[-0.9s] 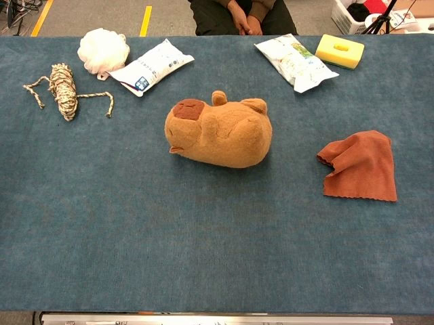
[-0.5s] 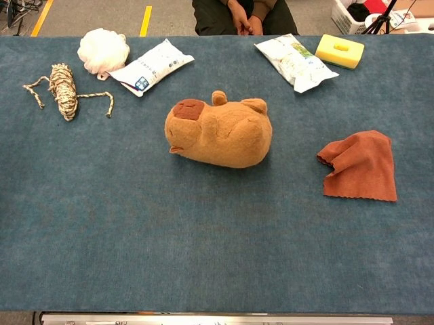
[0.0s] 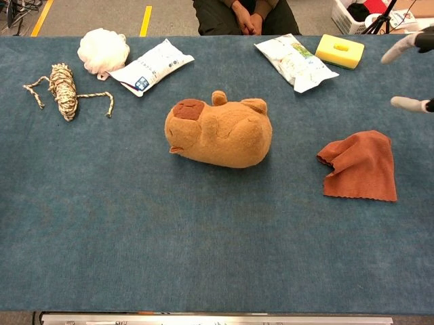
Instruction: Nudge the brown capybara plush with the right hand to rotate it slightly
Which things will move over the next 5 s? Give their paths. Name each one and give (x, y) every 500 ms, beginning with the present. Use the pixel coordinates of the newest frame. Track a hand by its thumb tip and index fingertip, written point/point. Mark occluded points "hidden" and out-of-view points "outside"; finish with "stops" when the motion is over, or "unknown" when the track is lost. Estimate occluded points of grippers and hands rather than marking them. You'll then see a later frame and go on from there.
robot hand: (392, 101)/(383, 62) (308, 105)/(293, 73) (267, 105)/(251, 88) (256, 108)/(239, 99) (251, 114)/(241, 104) (262, 112)/(248, 92) (256, 114)/(247, 102) (259, 108)/(237, 83) (259, 107)/(242, 92) (266, 106)/(247, 83) (275, 104)/(248, 62)
human hand on the left: (254, 28)/(249, 34) (257, 29)/(253, 35) (258, 30)/(254, 35) (258, 30)/(254, 35) (258, 30)/(254, 35) (258, 30)/(254, 35) (258, 30)/(254, 35) (259, 14)/(253, 24) (236, 7)/(233, 15) (209, 16)/(207, 21) (188, 36)/(184, 39)
human hand on the right: (252, 25)/(253, 34) (255, 26)/(256, 34) (256, 27)/(257, 35) (256, 27)/(257, 35) (256, 27)/(257, 35) (256, 27)/(257, 35) (256, 27)/(257, 35) (254, 28)/(249, 34) (250, 32)/(252, 36) (242, 34)/(248, 38) (232, 35)/(239, 39)

